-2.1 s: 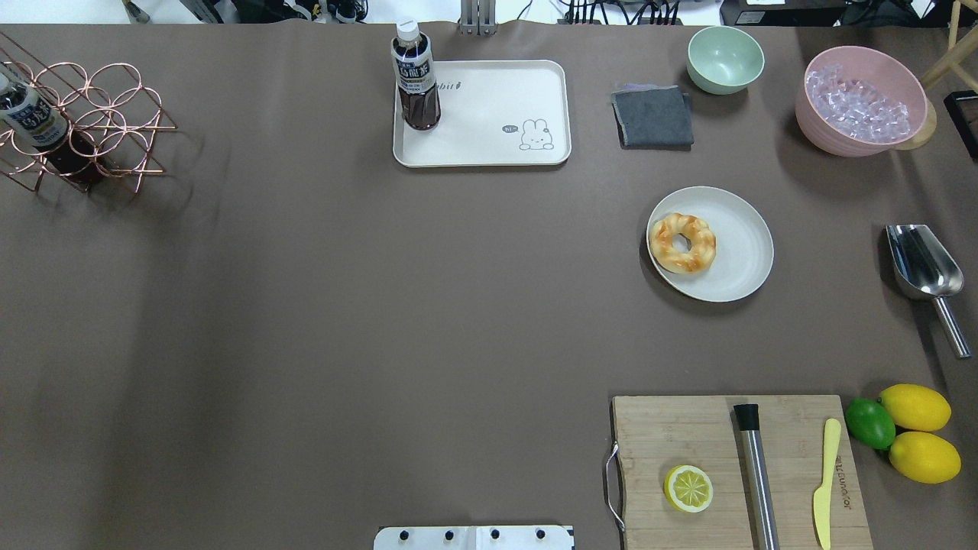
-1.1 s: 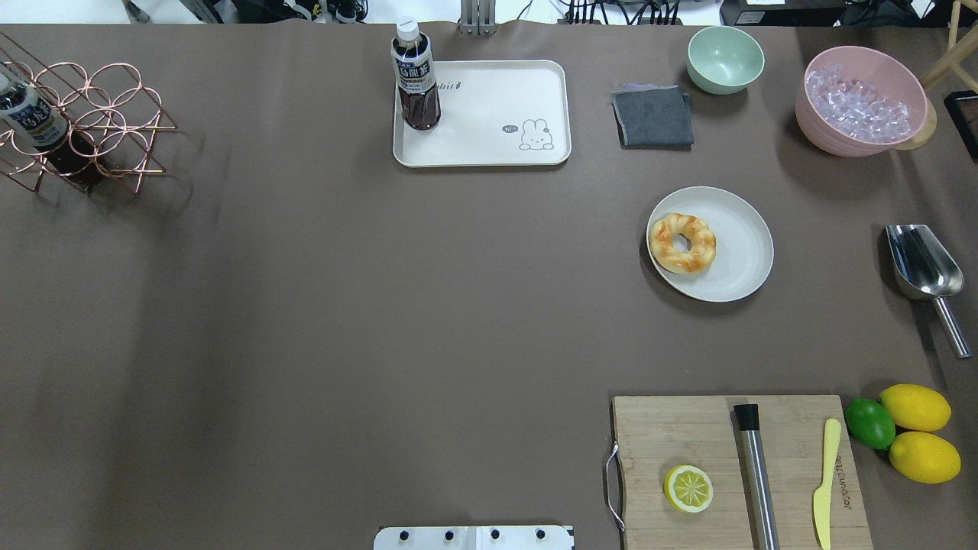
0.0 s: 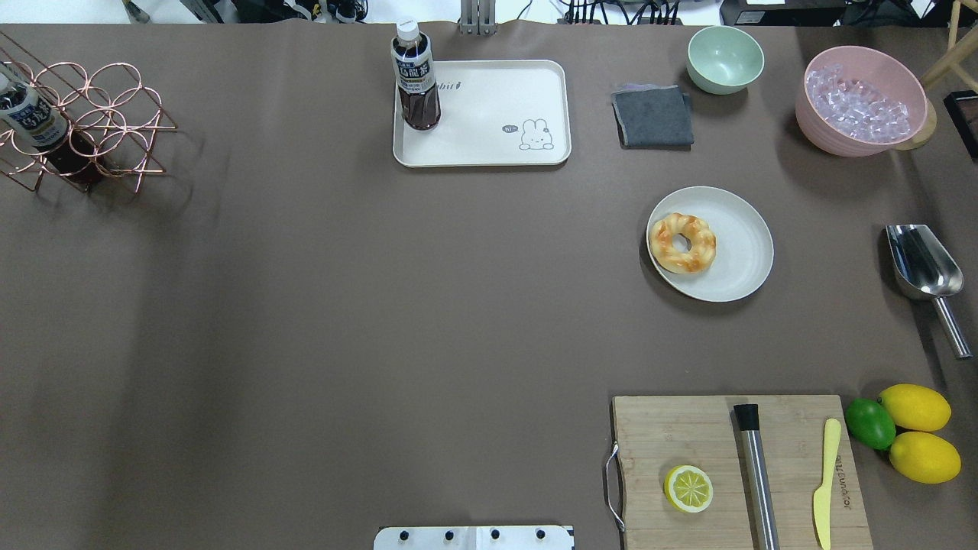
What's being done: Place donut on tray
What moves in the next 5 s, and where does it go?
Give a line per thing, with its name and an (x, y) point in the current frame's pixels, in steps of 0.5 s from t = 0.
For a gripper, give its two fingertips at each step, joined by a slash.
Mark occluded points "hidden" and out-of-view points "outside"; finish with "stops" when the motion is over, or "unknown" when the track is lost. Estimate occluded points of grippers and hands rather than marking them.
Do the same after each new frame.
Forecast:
round white plate: (711, 243) (711, 243) (711, 243) (711, 243) (711, 243) (711, 243) (708, 242) (697, 239) (673, 219) (629, 173) (591, 147)
golden ring donut: (683, 243) (683, 243) (683, 243) (683, 243) (683, 243) (683, 243) (681, 243) (671, 243) (649, 224) (604, 174) (567, 146)
black robot gripper: outside (897, 195)/(886, 208) (799, 197)/(794, 210) (766, 211)/(764, 223) (746, 224)/(746, 234) (755, 230)/(755, 238) (761, 234)/(761, 240) (754, 226)/(754, 233) (733, 206)/(733, 212) (686, 165)/(686, 171) (642, 141)/(643, 147)

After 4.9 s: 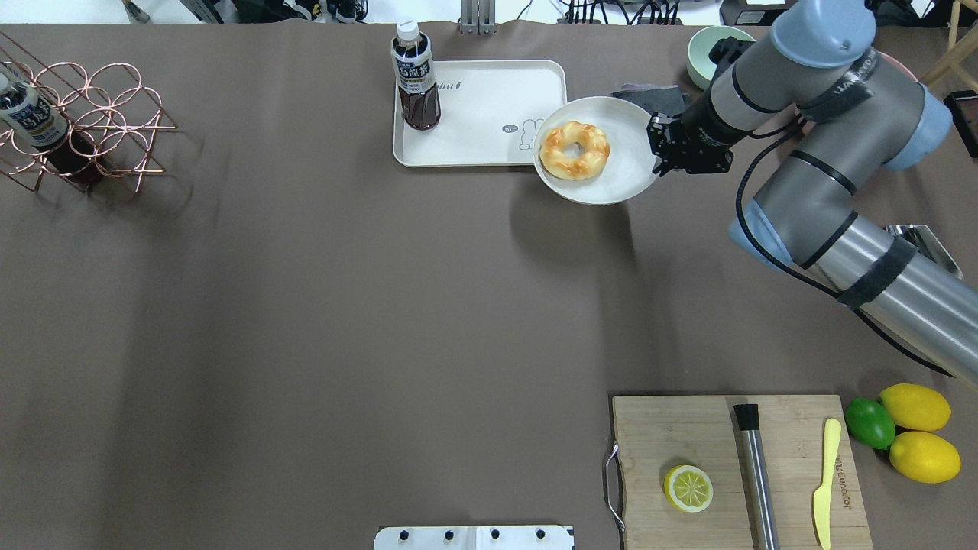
round white plate: (599, 150) (564, 136) (530, 121) (514, 116) (510, 117) stops
golden ring donut: (575, 150) (543, 134) (512, 119) (497, 113) (492, 114) stops
black robot gripper: (651, 144)/(653, 150) (610, 131)/(612, 137) (570, 119)/(572, 125) (564, 112)/(566, 121) (579, 108)/(581, 122) (595, 104)/(596, 122) (692, 134)/(693, 152) (821, 177)/(821, 193) (920, 210)/(919, 224) outside outside

